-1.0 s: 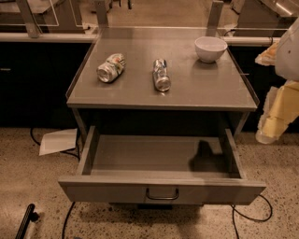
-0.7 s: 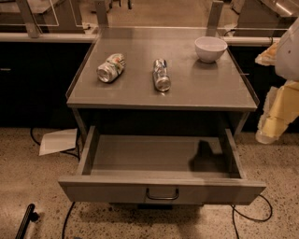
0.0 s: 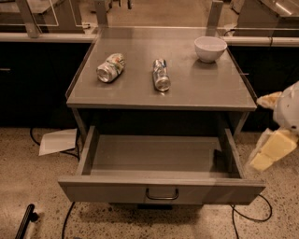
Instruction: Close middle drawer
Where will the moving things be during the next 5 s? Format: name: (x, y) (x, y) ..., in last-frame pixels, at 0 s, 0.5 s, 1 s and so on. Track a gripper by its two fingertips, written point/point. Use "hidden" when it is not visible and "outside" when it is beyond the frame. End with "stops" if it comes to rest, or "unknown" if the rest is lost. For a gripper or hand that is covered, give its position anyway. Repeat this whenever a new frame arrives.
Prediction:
gray drawer with metal handle: (161, 167) (161, 167) (161, 167) (161, 167) (161, 167) (161, 167) (161, 167) (161, 165) (161, 160) (161, 155) (161, 151)
robot gripper: (257, 101)/(249, 171) (246, 121)/(233, 172) (238, 132)/(231, 159) (235, 144)/(233, 152) (237, 156)/(235, 163) (244, 196)/(242, 203) (237, 205)/(236, 211) (227, 199)/(226, 203) (222, 194)/(222, 198) (216, 190)/(216, 193) (212, 183)/(212, 187)

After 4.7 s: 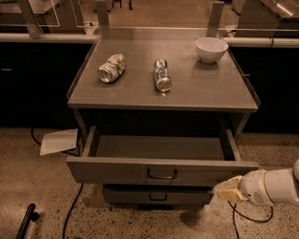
gray drawer with metal handle: (161, 154) (161, 150) (161, 146) (161, 142) (161, 140) (161, 136) (161, 132) (161, 129) stops
robot gripper: (214, 189)/(214, 192) (210, 181)/(210, 184) (206, 173)/(206, 176) (203, 166)/(203, 169) (203, 160)/(203, 163) (202, 152)/(202, 155) (201, 144)/(201, 147) (201, 139)/(201, 141) (206, 144)/(206, 147) (208, 151)/(208, 153) (207, 151)/(207, 154)

